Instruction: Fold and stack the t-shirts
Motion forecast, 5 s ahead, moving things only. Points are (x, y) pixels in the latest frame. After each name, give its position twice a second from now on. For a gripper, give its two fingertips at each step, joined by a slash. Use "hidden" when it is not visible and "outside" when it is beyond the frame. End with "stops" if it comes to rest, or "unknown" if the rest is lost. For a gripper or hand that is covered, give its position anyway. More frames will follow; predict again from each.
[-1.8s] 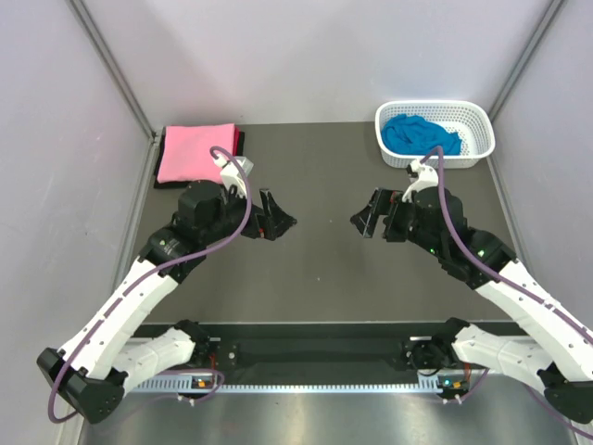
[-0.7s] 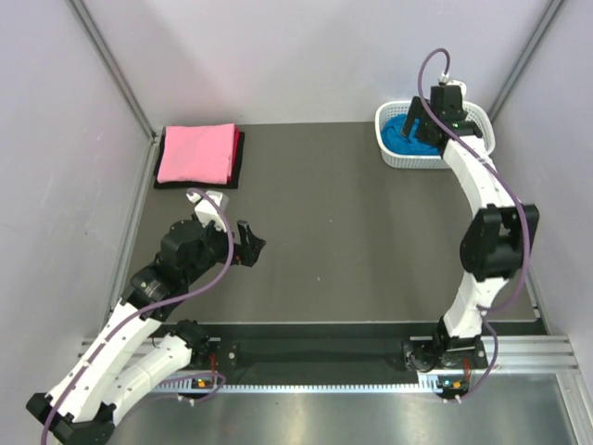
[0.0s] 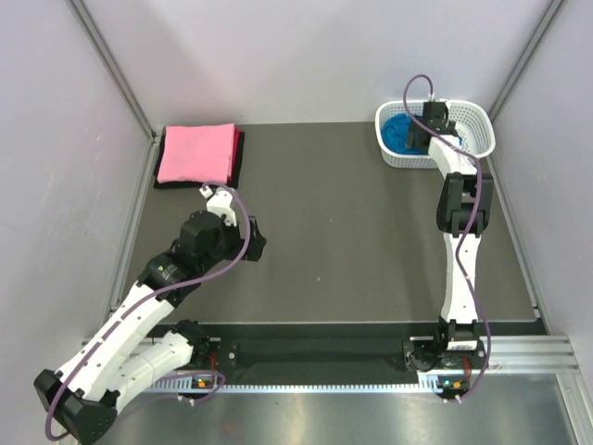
blue t-shirt: (419, 136) (428, 129) (458, 91) (414, 184) (357, 264) (357, 266) (358, 266) (361, 247) (364, 227) (344, 215) (372, 224)
robot's left gripper: (237, 236)/(265, 240) (237, 235)/(266, 238) (240, 232)/(268, 234) (242, 218)/(270, 220) (259, 240)/(284, 240) (287, 266)/(308, 264) (305, 267)/(321, 265) (319, 235)/(319, 235) (300, 165)/(300, 165) (259, 134)/(259, 134) (341, 151)/(342, 151)
robot's right gripper: (414, 146)/(437, 150) (439, 135)/(440, 135) (483, 53)/(484, 53) (420, 137)/(421, 137) (357, 231)/(373, 233) (407, 241)/(424, 249) (409, 246)/(424, 254) (419, 244)/(419, 244) (457, 178)/(457, 178) (465, 185)/(465, 185) (477, 215)/(477, 215)

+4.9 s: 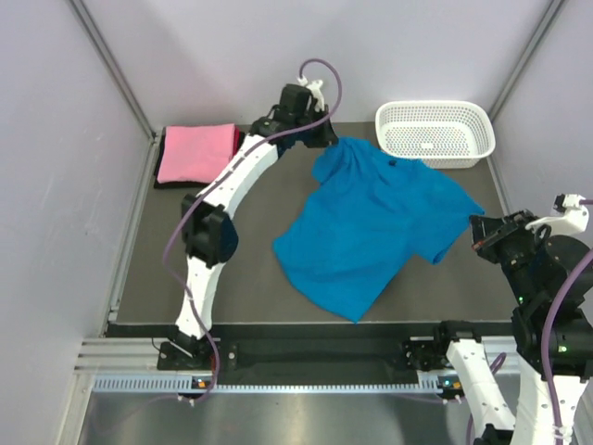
blue t-shirt: (372, 222) (370, 236) (368, 249) (368, 237) (371, 226) (372, 225) (359, 235) (351, 243) stops
robot's left gripper: (339, 141)/(339, 141) (285, 193)/(301, 195) (284, 268)/(299, 268) (299, 255)/(299, 255) (310, 200)/(310, 200) (321, 195)/(321, 195) (275, 206)/(275, 206) (309, 211)/(317, 214) (247, 239)/(261, 234) (263, 270)/(274, 264) (264, 268)/(272, 262)
robot's right gripper: (474, 213)/(474, 213) (473, 223)/(473, 223) (466, 219)/(466, 219) (462, 221)/(462, 221) (472, 220)/(472, 220) (471, 225)/(471, 225) (468, 224)/(468, 224) (460, 232)/(460, 232) (453, 235)/(453, 235) stops

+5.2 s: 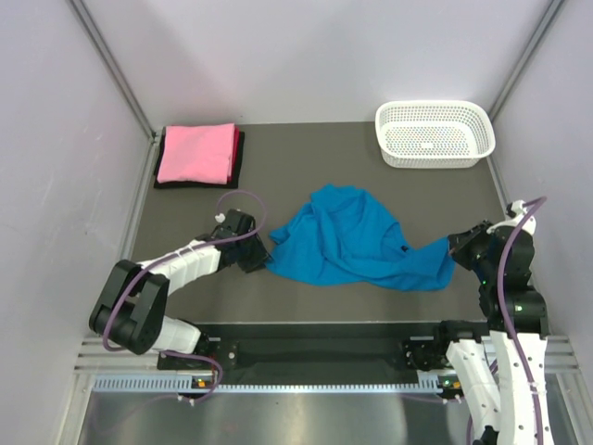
blue t-shirt: (354, 245) (357, 244) (338, 214) (303, 177) (339, 244) (348, 188) (367, 132) (324, 212) (324, 213) (326, 205) (322, 210)
robot's left gripper: (264, 266)/(272, 261) (266, 259)/(266, 259) (252, 151)/(252, 151) (151, 123)/(151, 123) (188, 140)/(188, 140) (204, 73)/(204, 73) (194, 112)/(194, 112) (199, 243)/(199, 243) (188, 218)/(188, 218) (184, 207)/(184, 207) (204, 235)/(204, 235)
robot's right gripper: (452, 236)/(452, 236) (449, 237)/(449, 237) (455, 171)/(455, 171) (523, 162)/(523, 162) (507, 169)/(507, 169) (461, 41)/(461, 41) (484, 103)/(484, 103) (424, 269)/(424, 269) (447, 241)/(447, 241) (454, 221)/(454, 221) (419, 262)/(419, 262)

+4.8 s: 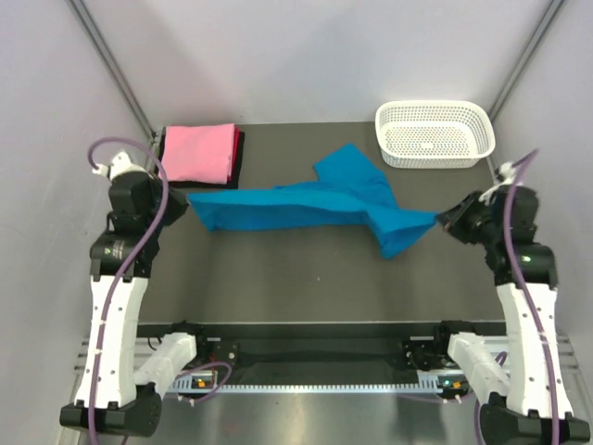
blue t-shirt: (326, 201) (315, 224) (315, 224) (315, 224) (316, 223) (317, 223) (312, 179) (324, 229) (331, 205) (365, 120) (353, 131)
robot's left gripper: (183, 195)/(183, 195) (215, 254)/(215, 254) (215, 250)/(215, 250) (215, 250)/(215, 250) (215, 249)/(215, 249) (215, 243)/(215, 243) (172, 116)/(172, 116) (134, 158)/(134, 158) (189, 102)/(189, 102) (194, 29)/(194, 29) (181, 118)/(181, 118)
robot's right gripper: (439, 216)/(439, 216) (409, 271)/(415, 275) (414, 268)/(418, 272) (414, 280)/(420, 286) (413, 286)/(415, 288) (417, 271)/(417, 271) (485, 147)/(485, 147) (586, 205)/(586, 205) (479, 84)/(479, 84) outside (477, 109)/(477, 109)

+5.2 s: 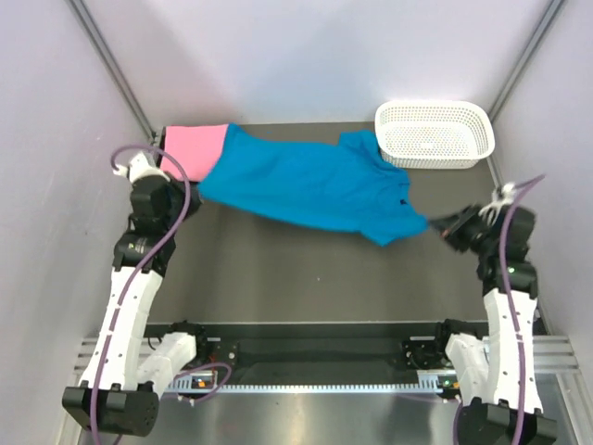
blue t-shirt: (317, 184) (310, 205) (311, 218) stops
robot's left gripper: (196, 190)/(196, 190) (179, 241)/(179, 241) (184, 256)/(184, 256) (188, 263)/(188, 263) (192, 261)/(192, 261) (191, 253)/(191, 253) (190, 248)/(190, 248) (192, 247)/(192, 247) (190, 239)/(190, 239) (180, 234)/(180, 234) (180, 234)/(180, 234)
robot's right gripper: (429, 221)/(429, 221) (422, 276)/(422, 276) (429, 286)/(429, 286) (431, 293)/(431, 293) (431, 288)/(431, 288) (431, 288)/(431, 288) (431, 296)/(431, 296) (431, 295)/(431, 295) (433, 295)/(433, 295) (432, 296)/(432, 296) (425, 294)/(425, 294)

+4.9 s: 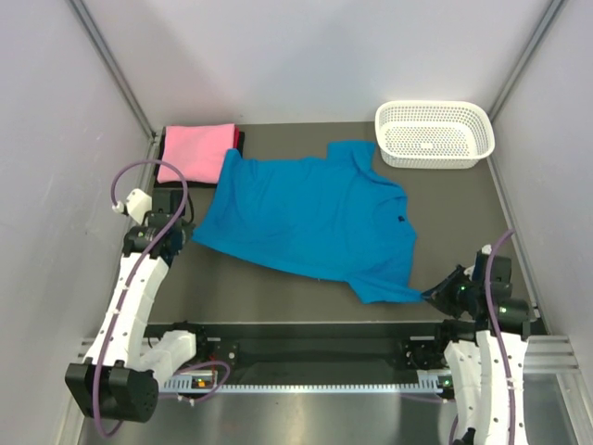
blue t-shirt: (311, 219) (316, 213) (316, 223) (317, 223) (315, 218) (315, 214) (315, 213) (323, 206) (325, 204) (320, 209) (317, 211)
robot's left gripper: (181, 234)/(181, 234) (177, 235)/(177, 235) (180, 249)/(180, 249) (190, 251)/(190, 251) (197, 233)/(197, 233) (198, 222)/(198, 222) (197, 220)/(197, 220) (191, 236)/(191, 236) (127, 116)/(127, 116) (146, 118)/(146, 118) (179, 68)/(179, 68)
robot's right gripper: (424, 295)/(424, 295) (450, 277)/(450, 277) (449, 283)/(449, 283) (441, 276)/(441, 276) (428, 223)/(428, 223) (423, 207)/(423, 207) (429, 218)/(429, 218) (441, 255)/(441, 255) (517, 152)/(517, 152) (505, 145)/(505, 145) (433, 61)/(433, 61)

